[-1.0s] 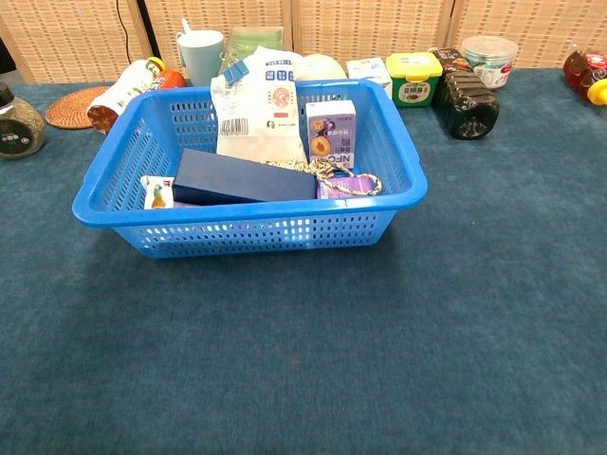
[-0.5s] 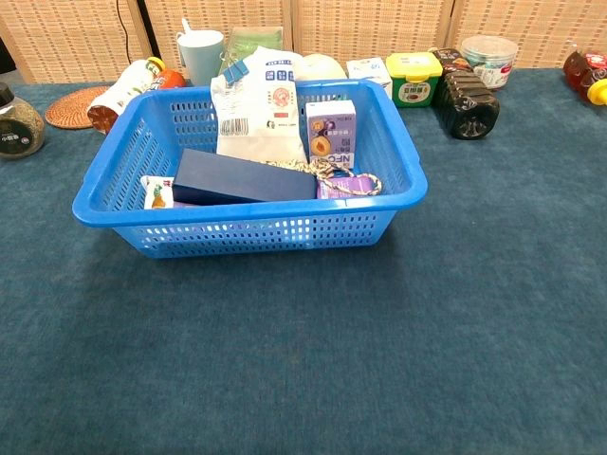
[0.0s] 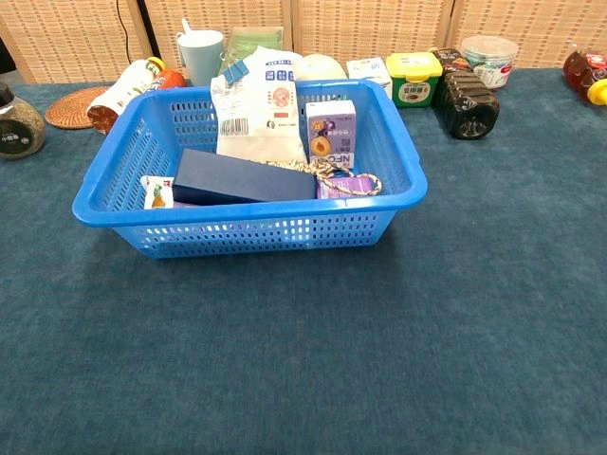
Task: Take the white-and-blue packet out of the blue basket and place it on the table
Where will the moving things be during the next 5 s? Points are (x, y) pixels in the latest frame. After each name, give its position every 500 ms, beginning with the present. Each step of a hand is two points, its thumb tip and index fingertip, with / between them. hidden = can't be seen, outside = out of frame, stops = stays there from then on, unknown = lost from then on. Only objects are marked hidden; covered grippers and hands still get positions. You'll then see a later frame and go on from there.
white-and-blue packet: (258, 112) (258, 112) (258, 112) (258, 112) (259, 111) (254, 88) (208, 26) (74, 32) (38, 126) (81, 123) (93, 129)
robot hand: outside (136, 51)/(175, 0) (239, 100)/(291, 18) (243, 114)/(293, 41) (251, 105)/(282, 46) (251, 84)/(280, 24) outside outside (27, 115)/(46, 54) (69, 96)/(88, 46) outside

